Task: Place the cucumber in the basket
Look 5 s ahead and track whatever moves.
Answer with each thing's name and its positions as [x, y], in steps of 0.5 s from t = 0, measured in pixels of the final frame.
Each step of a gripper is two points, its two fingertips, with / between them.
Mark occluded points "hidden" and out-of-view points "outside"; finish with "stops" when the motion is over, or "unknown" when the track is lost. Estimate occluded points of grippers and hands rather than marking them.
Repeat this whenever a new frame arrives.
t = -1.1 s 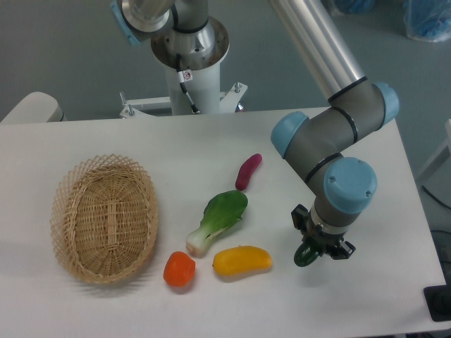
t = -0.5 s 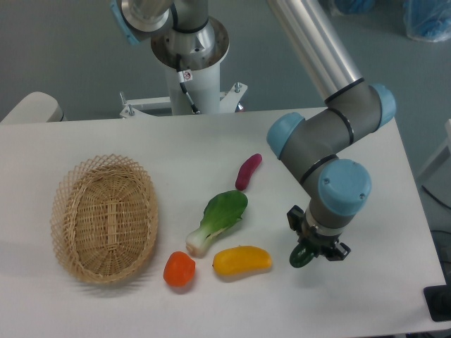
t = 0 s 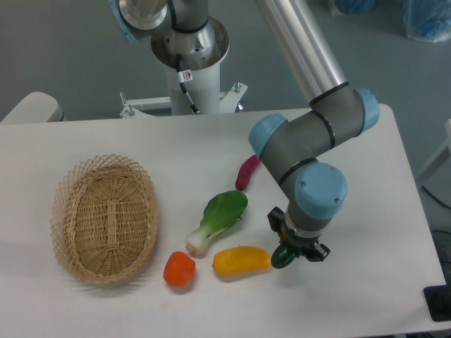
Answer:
dark green cucumber: [295, 233] [250, 230] [206, 226] [164, 221] [128, 213] [115, 218] [113, 223] stops
gripper: [291, 251]/[282, 244] [264, 252]/[255, 246] [212, 247]/[204, 241] [160, 234]/[152, 230] [126, 229]/[118, 225] [112, 233]/[101, 228] [124, 236]/[91, 220] [141, 248]/[109, 229] [209, 251]/[177, 230] [266, 251]/[235, 227] [297, 258]/[265, 233]

